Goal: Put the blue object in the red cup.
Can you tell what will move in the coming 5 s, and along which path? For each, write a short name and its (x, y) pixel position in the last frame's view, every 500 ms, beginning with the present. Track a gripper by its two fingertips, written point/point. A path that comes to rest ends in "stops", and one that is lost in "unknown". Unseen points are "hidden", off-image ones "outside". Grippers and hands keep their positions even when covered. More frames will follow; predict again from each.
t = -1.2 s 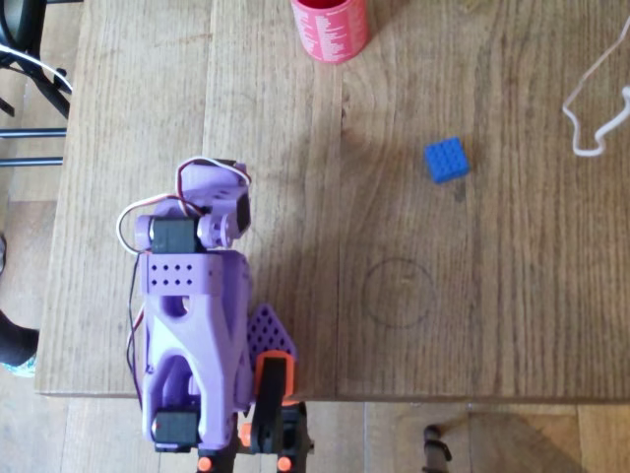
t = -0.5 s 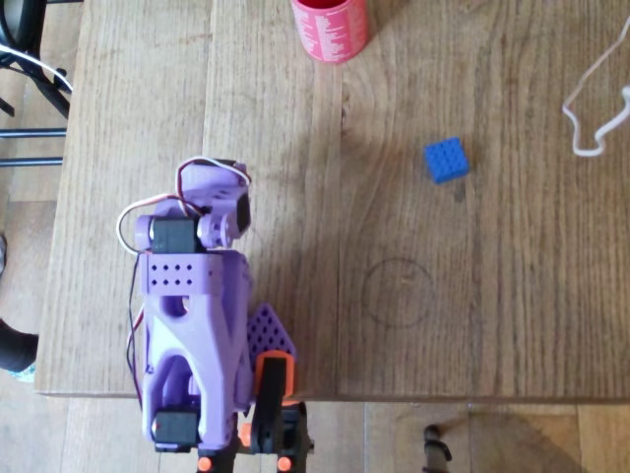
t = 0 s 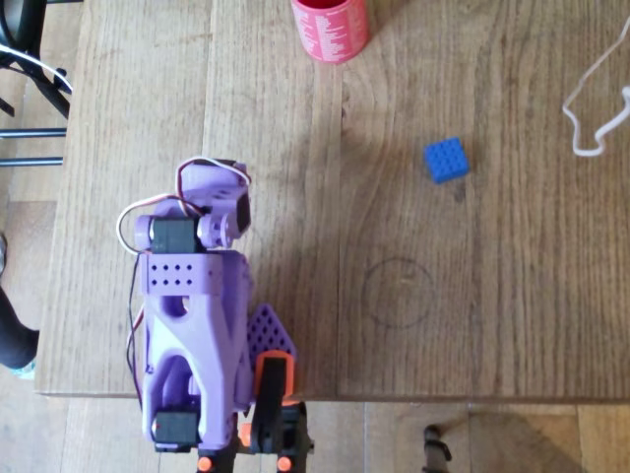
blue toy brick: (447, 160) (447, 160) (447, 160) (447, 160) (447, 160) (447, 160) (447, 160) (447, 160) (447, 160) (452, 162) (470, 136)
purple robot gripper: (222, 200)/(222, 192) (222, 200)/(222, 192) (215, 203)/(214, 195) (263, 154)/(265, 146) (386, 118)/(393, 109) (415, 122)/(436, 109) (417, 135)/(455, 118) (423, 146)/(466, 129) (428, 158)/(478, 140) (436, 169)/(488, 151) (454, 144)/(487, 129)

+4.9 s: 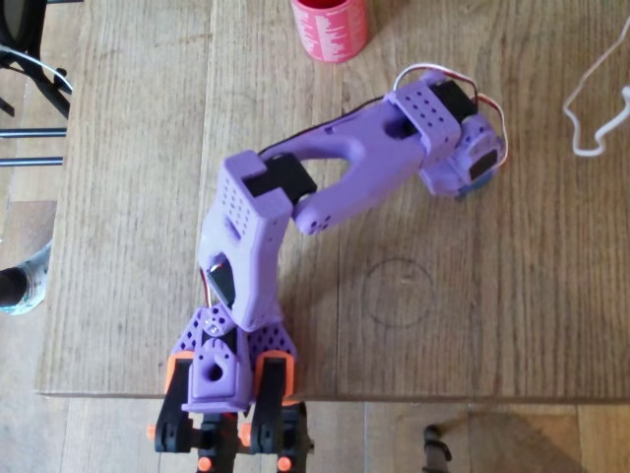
blue toy brick: (471, 169) (470, 3) hidden hidden hidden hidden hidden hidden (327, 12) stops
purple robot gripper: (454, 177)/(489, 162) (454, 12)/(480, 0) outside outside outside outside outside outside (178, 92)/(172, 90) (232, 156)/(226, 149) (233, 156)/(227, 149)

